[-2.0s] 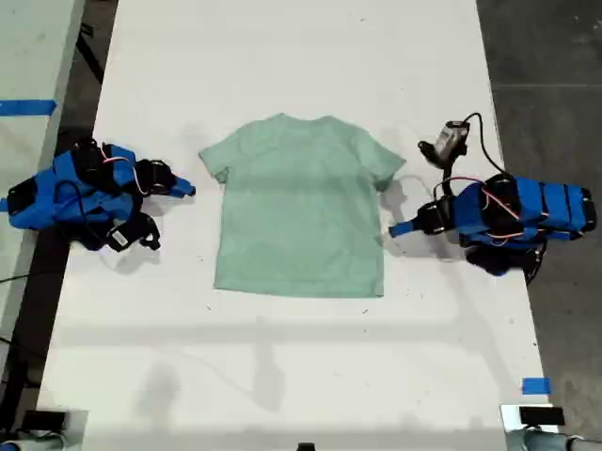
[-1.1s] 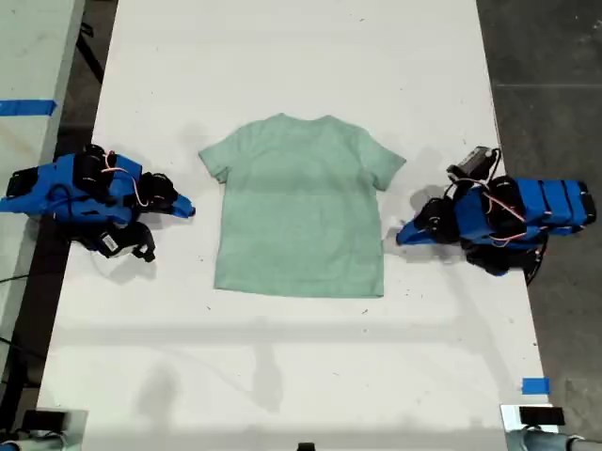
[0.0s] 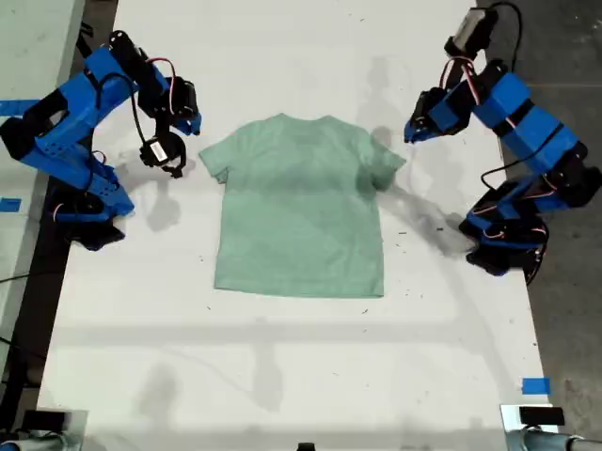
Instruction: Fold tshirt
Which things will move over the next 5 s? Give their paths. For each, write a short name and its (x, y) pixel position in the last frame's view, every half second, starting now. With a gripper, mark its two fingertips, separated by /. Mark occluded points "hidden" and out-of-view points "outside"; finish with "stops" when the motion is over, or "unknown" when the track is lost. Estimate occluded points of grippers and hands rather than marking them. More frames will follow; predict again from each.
mint green t-shirt: (301, 206) (301, 206) (304, 207) (316, 206) (311, 207) (307, 208) (306, 209) (306, 209) (302, 205) (296, 200) (294, 201)
left gripper: (198, 133)/(191, 133) (200, 135)/(193, 136) (200, 138)/(194, 139) (201, 143)/(194, 144) (202, 144)/(194, 145) (203, 145)/(195, 145) (223, 140)/(199, 140) (250, 139)/(213, 137) (243, 148)/(224, 147) (248, 141)/(244, 142) (296, 147)/(279, 145)
right gripper: (405, 140)/(411, 142) (377, 147)/(416, 157) (389, 165)/(405, 166) (402, 154)/(406, 154) (355, 149)/(373, 152) (309, 143)/(341, 149) (333, 155)/(360, 157) (347, 165)/(371, 166) (358, 169)/(379, 169) (366, 172)/(384, 173) (370, 176)/(388, 177)

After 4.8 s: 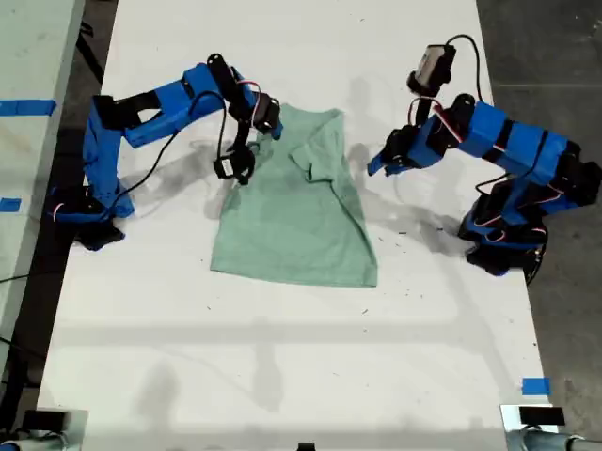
left gripper: (277, 138)/(273, 137) (325, 161)/(289, 156) (246, 182)/(228, 179) (218, 204)/(202, 200) (220, 214)/(202, 208) (220, 216)/(204, 210) (221, 217)/(205, 210) (225, 217)/(205, 210) (239, 226)/(208, 218) (252, 238)/(213, 230) (251, 244)/(223, 240)
right gripper: (369, 173)/(387, 174) (372, 179)/(390, 181) (379, 206)/(398, 207) (373, 236)/(401, 235) (367, 257)/(391, 255) (376, 259)/(385, 259) (345, 250)/(352, 252) (304, 249)/(328, 248) (308, 244)/(343, 243) (324, 237)/(360, 238) (327, 239)/(362, 239)

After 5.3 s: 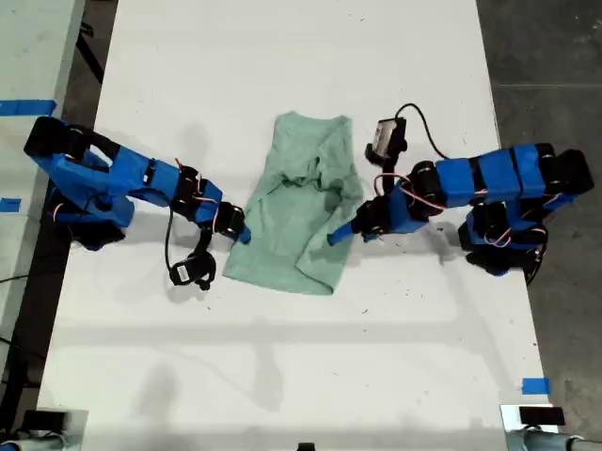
mint green t-shirt: (294, 207) (295, 206) (295, 205) (295, 205) (295, 205) (295, 205) (295, 205) (296, 205) (296, 206) (296, 206) (294, 232)
left gripper: (247, 241)/(232, 241) (268, 245)/(247, 240) (288, 248)/(262, 239) (291, 248)/(260, 237) (230, 232)/(194, 229) (207, 228)/(173, 229) (258, 244)/(227, 239) (279, 252)/(254, 248) (287, 257)/(270, 256) (286, 261)/(281, 260) (289, 287)/(285, 286)
right gripper: (329, 241)/(364, 241) (335, 238)/(368, 239) (340, 236)/(373, 238) (349, 235)/(381, 238) (370, 241)/(403, 246) (381, 244)/(413, 249) (329, 263)/(364, 261) (300, 271)/(333, 267) (280, 275)/(309, 271) (293, 274)/(300, 273) (305, 297)/(309, 295)

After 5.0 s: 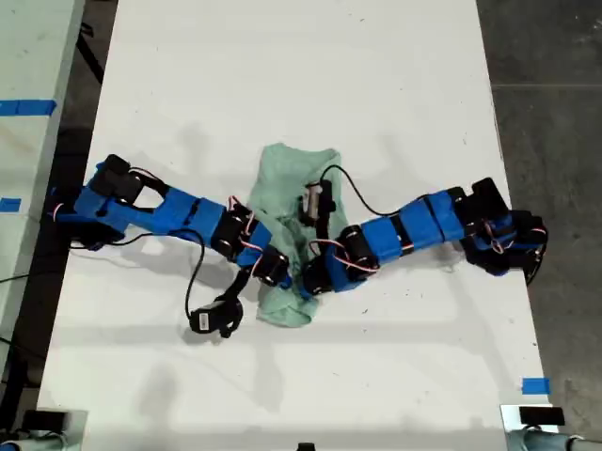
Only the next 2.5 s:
mint green t-shirt: (294, 232) (296, 250) (295, 234) (293, 217) (292, 204) (292, 204)
left gripper: (289, 287)/(285, 286) (289, 290)/(284, 290) (284, 243)/(279, 242) (279, 195)/(274, 194) (266, 160)/(261, 159) (221, 177)/(214, 179)
right gripper: (305, 297)/(309, 295) (306, 300)/(310, 300) (306, 261)/(320, 259) (306, 223)/(330, 219) (316, 193)/(347, 189) (367, 198)/(392, 201)

